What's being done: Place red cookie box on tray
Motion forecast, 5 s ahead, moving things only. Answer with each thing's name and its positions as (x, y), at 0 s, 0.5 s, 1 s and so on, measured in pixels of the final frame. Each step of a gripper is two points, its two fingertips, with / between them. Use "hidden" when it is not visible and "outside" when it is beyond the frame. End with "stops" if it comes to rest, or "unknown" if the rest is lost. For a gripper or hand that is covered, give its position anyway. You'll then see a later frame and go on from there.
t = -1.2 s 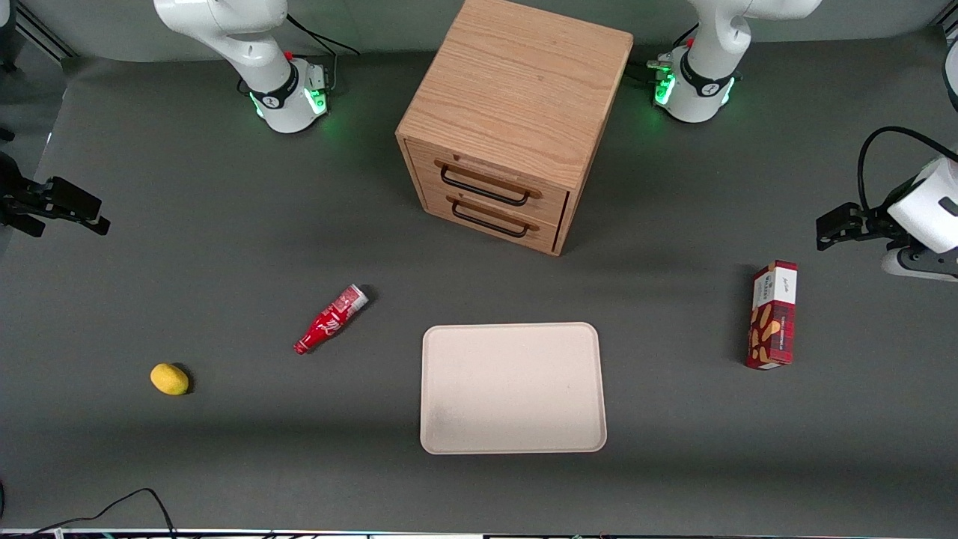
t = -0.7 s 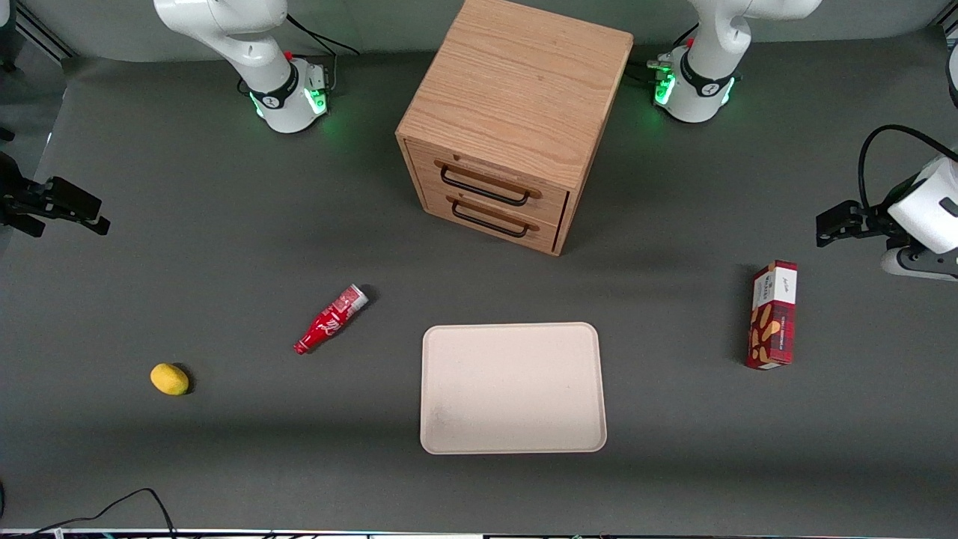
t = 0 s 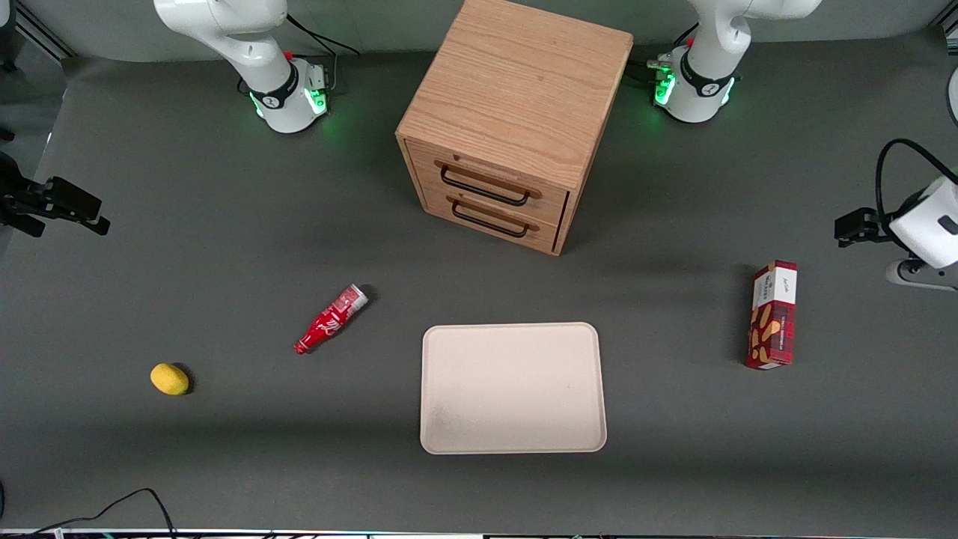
red cookie box: (772, 314) (772, 314) (772, 314) (772, 314) (772, 314) (771, 314) (770, 314) (795, 291) (827, 263) (799, 257) (678, 301)
gripper: (845, 242)/(914, 249) (830, 282)/(883, 290) (780, 300)/(828, 310) (767, 307)/(812, 319) (760, 313)/(804, 325) (758, 314)/(796, 325) (766, 319)/(783, 323) (766, 314)/(783, 319) (810, 277)/(831, 284) (816, 255)/(841, 262) (659, 310)/(681, 313)

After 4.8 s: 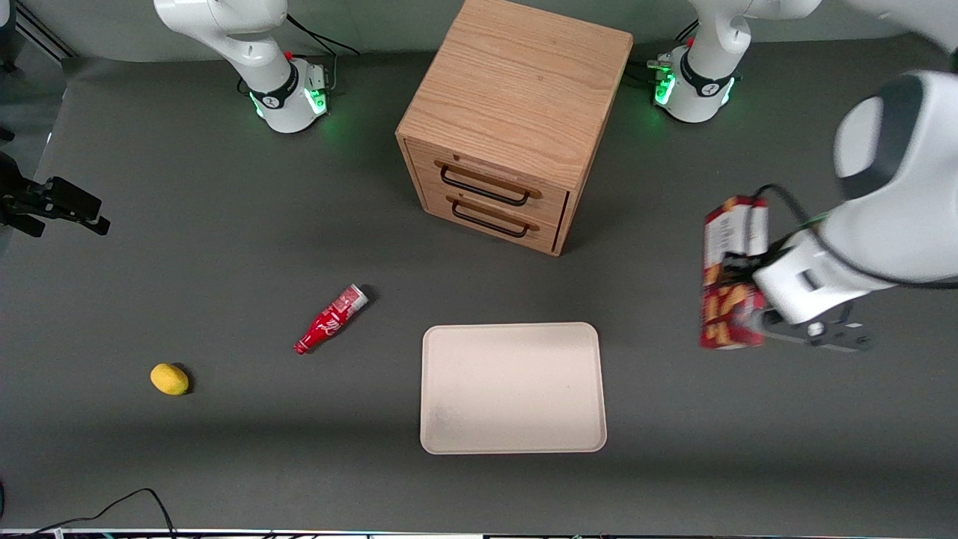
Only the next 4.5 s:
red cookie box: (733, 273) (604, 339) (586, 369) (582, 380) (579, 385) stops
gripper: (727, 280)/(751, 285) (596, 346)/(617, 349) (576, 379)/(595, 380) (574, 387)/(592, 388) (571, 391)/(590, 392) (559, 391)/(603, 393) (560, 390)/(604, 392) (608, 341)/(662, 343) (774, 299)/(835, 302) (859, 227)/(928, 231)

